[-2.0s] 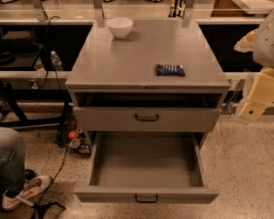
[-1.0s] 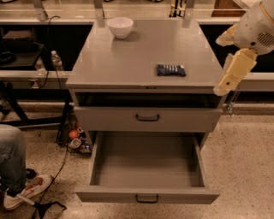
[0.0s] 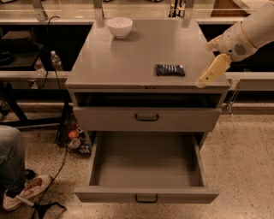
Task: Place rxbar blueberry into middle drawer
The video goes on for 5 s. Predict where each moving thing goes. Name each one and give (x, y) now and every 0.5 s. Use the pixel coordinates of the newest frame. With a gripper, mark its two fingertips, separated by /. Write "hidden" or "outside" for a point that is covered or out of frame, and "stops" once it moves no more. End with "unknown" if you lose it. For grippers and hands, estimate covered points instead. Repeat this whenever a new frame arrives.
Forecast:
robot gripper with yellow fingers: (199, 85)/(205, 46) (197, 80)/(207, 45) (196, 77)/(207, 47) (190, 77)/(201, 48) (185, 80)/(194, 50) (180, 80)/(187, 51) (176, 81)/(180, 51) (174, 81)/(178, 53) (173, 81)/(175, 57) (171, 76)/(172, 63) (170, 75)/(172, 65)

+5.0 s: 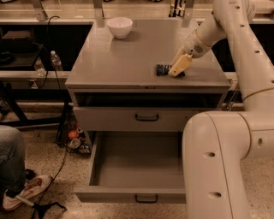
dark blue RXBAR snack bar: (170, 71) (172, 59) (183, 42) (195, 32) (195, 44) (194, 57) (197, 74) (195, 90) (195, 106) (195, 122) (196, 139)
robot gripper with yellow fingers: (170, 75)/(172, 65) (172, 64)/(174, 54) (183, 48)/(186, 36) (195, 39)/(199, 25) (195, 51)/(200, 37) (193, 64)/(198, 50) (196, 80)/(201, 67) (194, 96)/(199, 83) (194, 112)/(199, 100) (194, 127)/(199, 116) (195, 142)/(199, 133)

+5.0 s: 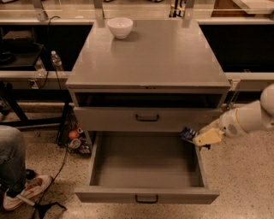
dark blue RXBAR snack bar: (196, 139) (193, 147) (190, 149) (182, 153) (174, 156) (168, 159) (163, 160) (159, 161) (157, 163) (155, 164) (152, 163)
robot gripper with yellow fingers: (195, 142)/(199, 133) (191, 151)/(196, 141) (189, 153)/(194, 143) (182, 157)/(185, 148) (174, 160)/(178, 151) (167, 162)/(171, 154) (162, 163)/(166, 155) (158, 165)/(163, 156) (156, 166)/(160, 158) (154, 168)/(158, 159) (152, 168)/(156, 159)

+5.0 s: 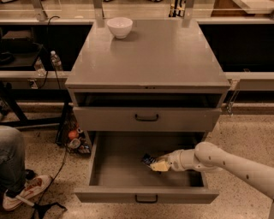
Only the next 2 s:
robot gripper with yellow fingers: (152, 168)/(156, 159) (148, 169)/(159, 156) (152, 168)/(166, 153) (160, 166)/(175, 150) (167, 164)/(184, 147)

